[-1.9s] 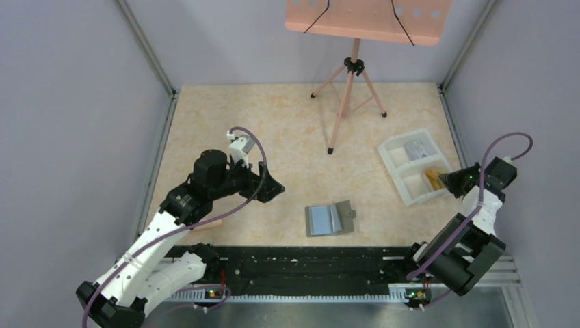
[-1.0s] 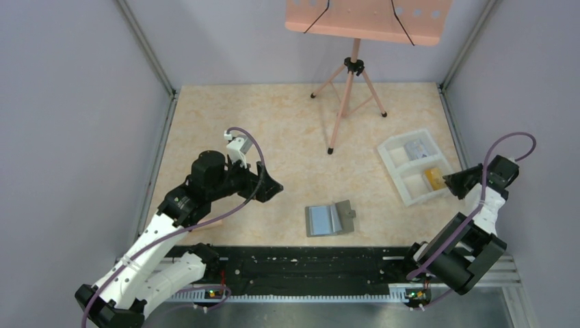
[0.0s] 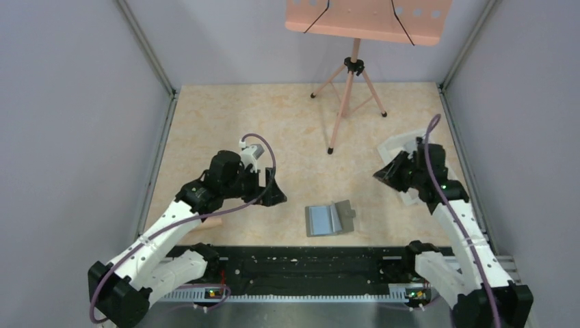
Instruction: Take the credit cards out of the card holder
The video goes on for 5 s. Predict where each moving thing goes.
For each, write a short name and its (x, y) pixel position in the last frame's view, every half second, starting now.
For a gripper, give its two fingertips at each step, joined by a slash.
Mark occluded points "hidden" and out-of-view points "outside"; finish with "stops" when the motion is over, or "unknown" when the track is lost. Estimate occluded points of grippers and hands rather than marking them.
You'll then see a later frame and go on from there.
robot's left gripper: (267, 195)/(286, 198) (255, 192)/(275, 194) (249, 191)/(270, 192) (249, 191)/(270, 192) (249, 191)/(270, 192) (249, 192)/(270, 192) (257, 197)/(276, 197) (271, 204)/(286, 203) (290, 209)/(299, 209) (305, 215)/(307, 215) (307, 218)/(311, 218)
robot's right gripper: (375, 175)/(378, 177) (323, 216)/(332, 218) (302, 217)/(323, 217) (310, 218)/(331, 217) (314, 219)/(331, 218) (313, 218)/(332, 218) (314, 218)/(328, 217) (321, 219)/(331, 219) (334, 220)/(336, 220) (326, 219)/(328, 220) (329, 221)/(334, 223)

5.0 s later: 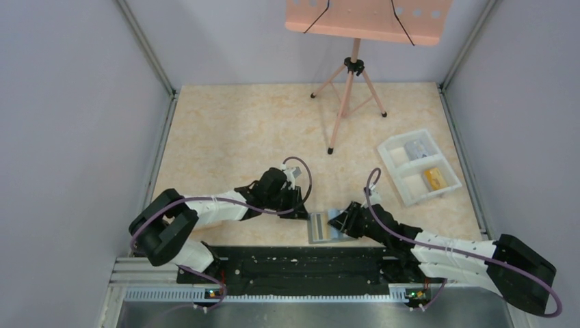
robot's left gripper: (306, 218)/(310, 218) (322, 214)/(325, 214) (327, 216)/(330, 216) (334, 218)/(336, 218) (343, 217)/(345, 217) (344, 212)/(346, 212) (323, 205)/(326, 205) (313, 220)/(317, 220) (313, 220)/(318, 220) (317, 218)/(323, 218) (318, 219)/(324, 218)
robot's right gripper: (329, 221)/(334, 223) (334, 221)/(336, 222) (333, 222)/(335, 223) (331, 216)/(342, 219) (343, 208)/(351, 211) (335, 227)/(339, 227) (337, 231)/(341, 232) stops

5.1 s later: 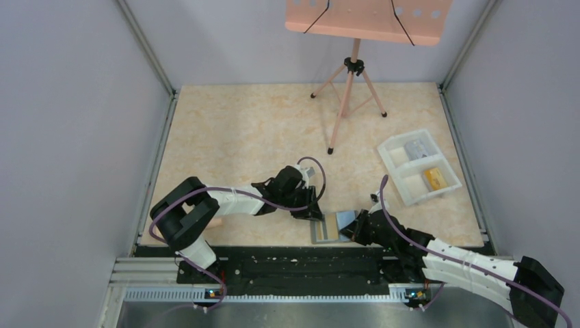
gold credit card 2: (329, 227) (329, 227) (330, 226) (334, 226) (340, 227) (343, 227) (344, 227) (343, 227) stops
robot's left gripper: (319, 219)/(324, 219) (318, 219)/(323, 219) (319, 219)/(324, 219) (327, 218)/(333, 218) (339, 214)/(344, 214) (340, 214)/(346, 213) (330, 218)/(336, 217) (331, 219)/(337, 218) (332, 219)/(338, 218) (334, 220)/(338, 219) (337, 219)/(337, 219)
robot's right gripper: (340, 231)/(340, 231) (341, 231)/(341, 231) (341, 231)/(341, 231) (339, 228)/(342, 229) (347, 215)/(352, 216) (352, 213)/(355, 214) (346, 221)/(349, 221) (352, 222)/(355, 223) (349, 223)/(351, 223) stops

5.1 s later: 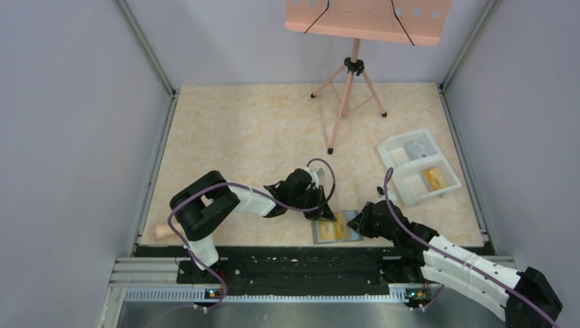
gold credit card 2: (339, 227) (330, 222) (321, 214) (323, 200) (327, 192) (328, 190) (329, 187) (336, 176) (367, 159) (413, 156) (429, 168)
robot's left gripper: (336, 220)/(336, 220) (325, 219)/(325, 219) (315, 207)/(315, 207) (313, 194)/(313, 194) (320, 190)/(320, 190) (321, 188)/(321, 188) (320, 186)/(320, 186) (319, 189)/(320, 186) (311, 190)/(321, 182) (293, 185)/(312, 183) (287, 193)/(307, 197)
robot's right gripper: (348, 224)/(350, 224) (348, 224)/(350, 224) (339, 214)/(344, 216) (332, 207)/(335, 211) (334, 203)/(336, 204) (336, 199)/(337, 200) (336, 194)/(336, 195) (338, 189)/(338, 189) (372, 157)/(372, 157) (416, 159)/(416, 159) (436, 168)/(436, 168)

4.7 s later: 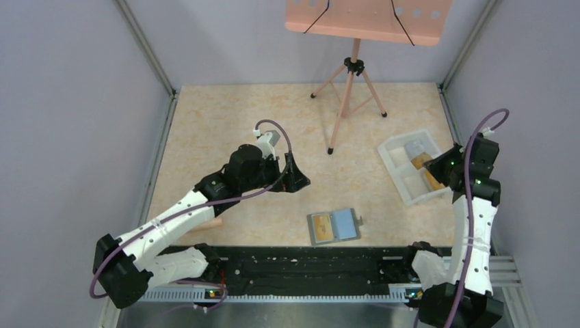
gold credit card 2: (422, 162) (434, 173) (439, 179) stops
robot's left gripper: (288, 180)/(309, 181) (286, 194)/(306, 199) (286, 197)/(305, 202) (285, 195)/(304, 201) (283, 195)/(303, 200) (282, 194)/(303, 199) (282, 194)/(303, 199) (282, 194)/(302, 199) (282, 194)/(302, 199) (281, 197)/(301, 201) (289, 216)/(305, 217)
robot's right gripper: (425, 164)/(425, 164) (437, 171)/(437, 171) (446, 177)/(446, 177) (440, 174)/(440, 174) (437, 178)/(437, 178) (439, 177)/(439, 177) (441, 177)/(441, 177) (442, 179)/(442, 179) (444, 182)/(445, 184) (447, 164)/(449, 166) (378, 175)/(381, 177)

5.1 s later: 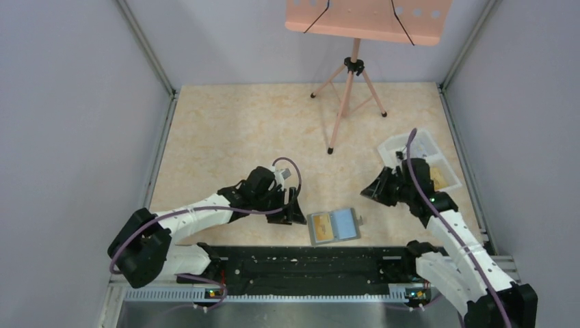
grey card holder with blue sleeves: (333, 227) (334, 227) (336, 227) (337, 227) (337, 227) (332, 222) (329, 216) (333, 214) stops
gold credit card 3: (323, 227) (324, 227) (325, 228) (326, 228) (326, 228) (323, 223) (320, 216) (326, 214) (327, 213) (329, 213) (333, 212)
robot's left gripper: (292, 223)/(306, 222) (313, 224)/(316, 223) (317, 227)/(318, 226) (318, 227)/(319, 227) (318, 227)/(319, 227) (311, 221)/(312, 220) (302, 216)/(304, 216) (304, 215)/(305, 215) (306, 213)/(308, 212) (313, 214)/(315, 214) (313, 214)/(315, 214)
robot's right gripper: (362, 192)/(365, 194) (340, 218)/(343, 219) (336, 224)/(339, 225) (333, 226)/(336, 227) (331, 225)/(334, 226) (331, 220)/(331, 220) (326, 213)/(326, 213) (333, 211)/(333, 211) (333, 210)/(333, 210) (334, 212)/(334, 212) (342, 206)/(342, 206)

